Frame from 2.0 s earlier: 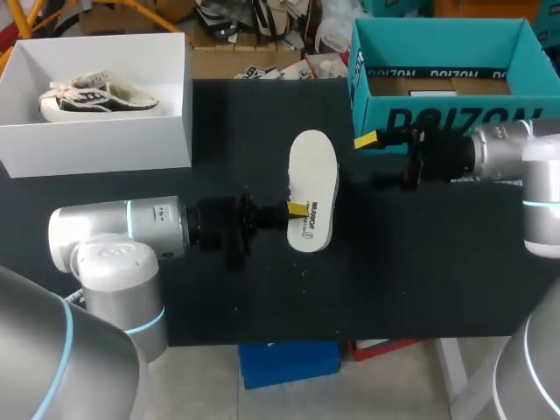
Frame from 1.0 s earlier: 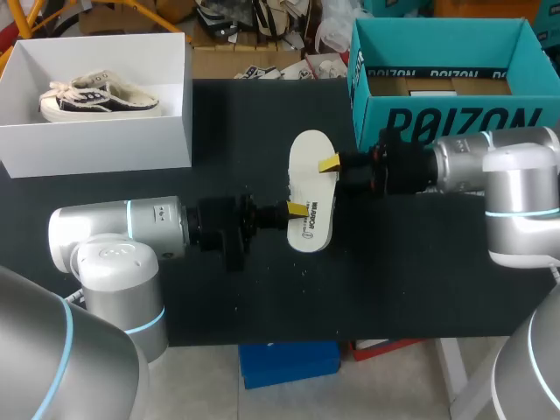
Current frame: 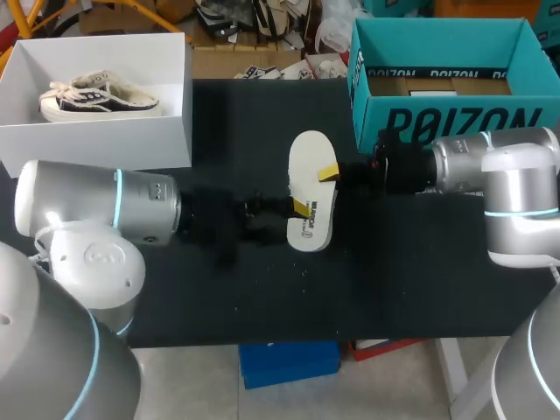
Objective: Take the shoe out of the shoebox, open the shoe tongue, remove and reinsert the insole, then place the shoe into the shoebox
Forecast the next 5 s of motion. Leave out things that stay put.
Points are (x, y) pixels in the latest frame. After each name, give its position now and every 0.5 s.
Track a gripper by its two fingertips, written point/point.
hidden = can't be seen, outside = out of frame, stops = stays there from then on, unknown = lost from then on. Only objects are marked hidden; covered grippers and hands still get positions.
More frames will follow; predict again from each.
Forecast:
robot's left gripper: (308, 216)/(295, 233) (301, 206)/(268, 229) (303, 202)/(259, 218) (310, 210)/(260, 221) (323, 208)/(271, 214) (327, 210)/(275, 213) (332, 201)/(281, 203) (330, 176)/(281, 177) (326, 154)/(279, 156) (326, 137)/(280, 139) (333, 122)/(288, 124)

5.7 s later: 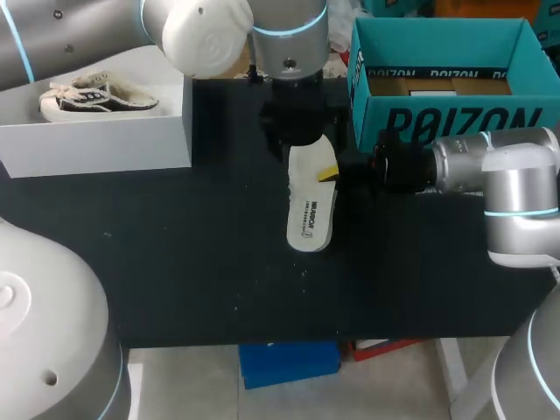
robot's left gripper: (337, 157)/(289, 160) (333, 193)/(282, 197) (335, 200)/(285, 208) (306, 197)/(263, 213) (289, 194)/(258, 217) (275, 201)/(257, 228) (267, 200)/(262, 229) (273, 188)/(271, 215) (293, 180)/(292, 193) (308, 176)/(307, 187) (315, 179)/(314, 185)

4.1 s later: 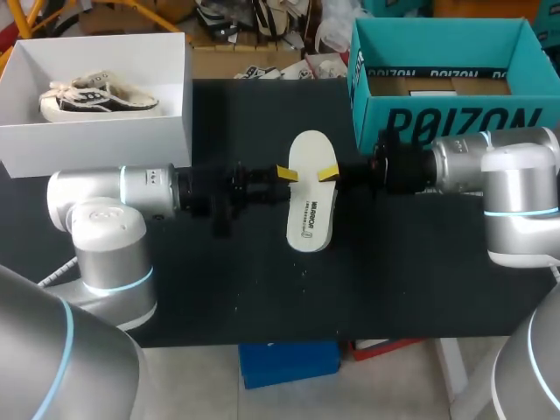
white insole: (312, 190) (312, 190) (312, 190) (304, 200) (280, 226) (263, 247) (246, 267) (249, 262) (268, 246) (284, 236) (294, 228)
robot's left gripper: (297, 179)/(296, 191) (310, 176)/(308, 187) (315, 180)/(315, 183) (312, 185)/(311, 187) (286, 213)/(285, 215) (258, 247)/(257, 249) (252, 261)/(251, 263) (258, 251)/(256, 252) (278, 239)/(276, 240) (292, 228)/(291, 230) (302, 221)/(300, 222)
robot's right gripper: (317, 178)/(317, 180) (317, 178)/(317, 180) (317, 178)/(317, 180) (320, 172)/(321, 187) (348, 166)/(354, 196) (378, 177)/(388, 210) (393, 186)/(407, 220) stops

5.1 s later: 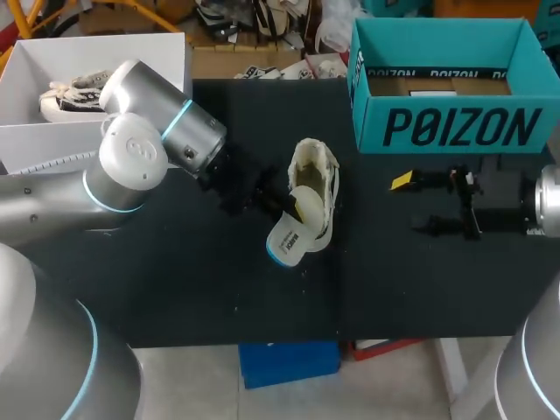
white insole: (296, 227) (300, 222) (304, 213) (304, 211) (305, 209) (306, 208) (308, 204) (310, 197) (312, 192) stops
robot's left gripper: (304, 221)/(302, 223) (308, 217)/(306, 219) (309, 208)/(307, 210) (316, 199)/(314, 200) (319, 200)/(305, 213) (304, 216)/(291, 225) (298, 219)/(296, 221) (305, 212)/(303, 214) (308, 204)/(306, 206) (315, 198)/(309, 203) (310, 209)/(301, 216)

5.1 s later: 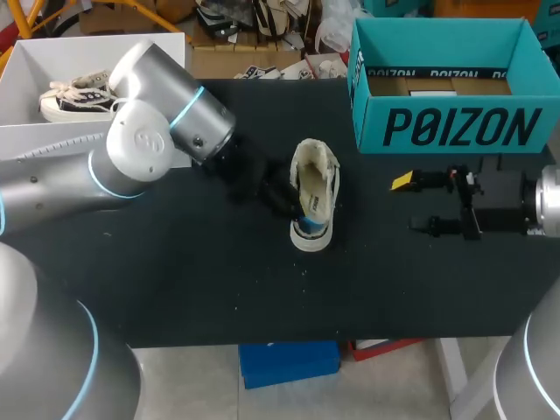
robot's left gripper: (306, 214)/(301, 219) (302, 216)/(302, 216) (307, 222)/(307, 223) (314, 218)/(303, 226) (303, 209)/(291, 214) (297, 220)/(297, 220) (303, 222)/(303, 222) (307, 228)/(307, 228) (304, 213)/(304, 213) (286, 194)/(286, 194) (274, 162)/(274, 162)

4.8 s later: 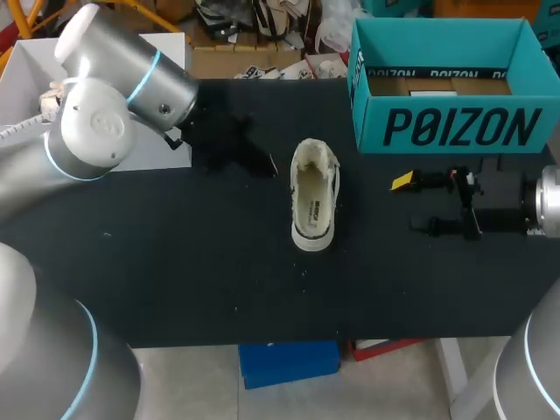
robot's left gripper: (278, 174)/(278, 174) (276, 146)/(276, 146) (292, 135)/(292, 135) (306, 141)/(306, 141) (309, 165)/(309, 165) (297, 151)/(297, 151) (307, 157)/(307, 157) (313, 177)/(313, 177) (307, 165)/(307, 165) (275, 165)/(275, 165) (256, 162)/(239, 178)

